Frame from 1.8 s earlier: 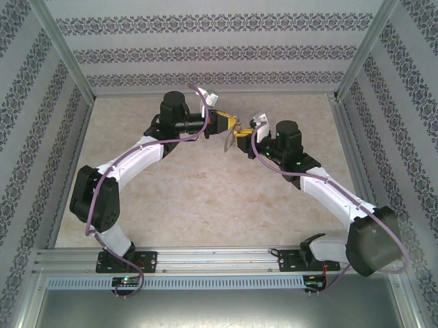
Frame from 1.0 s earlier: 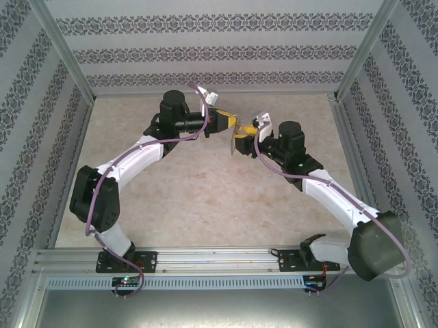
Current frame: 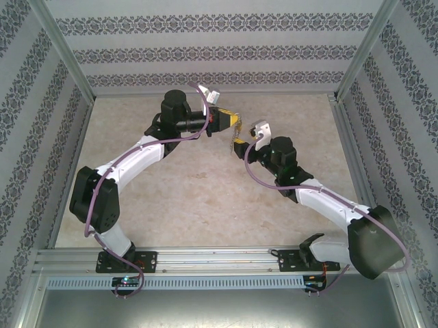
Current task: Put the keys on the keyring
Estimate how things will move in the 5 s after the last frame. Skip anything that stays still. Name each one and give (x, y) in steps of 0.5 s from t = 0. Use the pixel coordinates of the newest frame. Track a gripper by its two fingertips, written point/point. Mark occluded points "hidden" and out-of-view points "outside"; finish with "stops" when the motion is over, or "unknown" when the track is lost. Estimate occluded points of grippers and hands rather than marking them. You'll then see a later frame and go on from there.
metal plate with keyrings: (236, 135) (237, 133) (237, 132) (239, 133) (229, 137) (232, 133) (235, 135) (236, 137) (235, 140) (234, 145) (235, 148)
robot's right gripper: (236, 139)/(249, 133) (233, 133)/(247, 126) (239, 129)/(252, 124) (241, 132)/(252, 126) (243, 129)/(254, 122) (239, 133)/(249, 126) (243, 129)/(251, 121) (239, 131)/(244, 125) (239, 132)/(242, 126) (239, 131)/(241, 128) (241, 132)/(242, 131)

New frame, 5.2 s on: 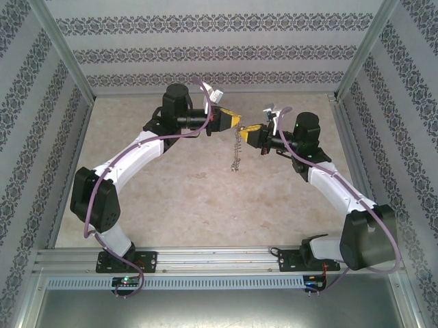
metal plate with keyrings: (237, 148) (233, 146) (230, 144) (230, 143) (234, 139) (237, 133) (232, 137) (229, 140) (234, 136) stops
key with yellow tag: (242, 129) (243, 129) (243, 129) (243, 128) (244, 127) (243, 126) (241, 123) (240, 121) stops
robot's right gripper: (241, 133)/(242, 132) (246, 133)/(246, 132) (246, 132)/(246, 132) (245, 133)/(245, 133) (246, 132)/(246, 132) (247, 130)/(247, 130) (243, 127)/(243, 127) (243, 124)/(243, 124) (243, 123)/(243, 123) (245, 126)/(245, 126) (245, 127)/(245, 127)

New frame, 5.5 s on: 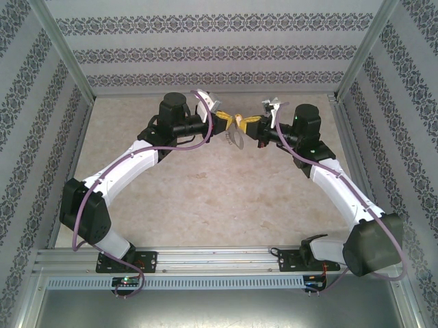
metal plate with keyrings: (235, 135) (235, 135) (230, 140) (229, 140) (234, 135) (239, 138) (244, 130) (244, 127) (236, 133) (228, 138) (223, 143)
key with yellow tag: (238, 120) (241, 124) (241, 123) (238, 121) (242, 119) (244, 118) (243, 115) (240, 111) (232, 121) (225, 130) (219, 140)
robot's left gripper: (231, 120)/(231, 120) (231, 119)/(231, 119) (231, 120)/(231, 120) (232, 120)/(232, 120) (233, 121)/(233, 121) (231, 118)/(235, 123) (222, 116)/(229, 124) (208, 112)/(218, 120) (202, 109)/(213, 116) stops
robot's right gripper: (242, 123)/(242, 123) (244, 127)/(244, 127) (244, 127)/(244, 127) (240, 125)/(241, 124) (245, 122)/(246, 122) (247, 121)/(247, 121) (246, 123)/(246, 123) (242, 114)/(242, 114) (241, 106)/(242, 105) (229, 123)/(229, 123) (223, 142)/(223, 142)

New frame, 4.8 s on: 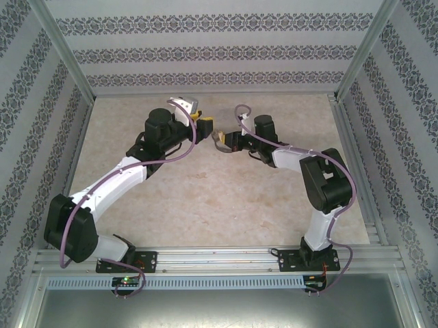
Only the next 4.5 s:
metal plate with keyrings: (223, 141) (224, 145) (221, 152) (216, 158) stops
key with yellow tag: (221, 135) (217, 148) (210, 163) (204, 174) stops
robot's left gripper: (201, 113)/(213, 119) (200, 113)/(212, 119) (200, 114)/(211, 120) (200, 114)/(211, 120) (198, 112)/(211, 119) (172, 123)/(196, 132) (134, 148)/(159, 152) (132, 160)/(156, 163) (128, 148)/(151, 148) (129, 150)/(153, 150)
robot's right gripper: (223, 137)/(223, 137) (221, 149)/(221, 149) (212, 164)/(212, 164) (198, 176)/(205, 174) (217, 159)/(227, 156) (260, 136)/(279, 137) (284, 138)/(308, 142) (286, 154)/(309, 156) (284, 147)/(307, 147) (283, 147)/(306, 148)

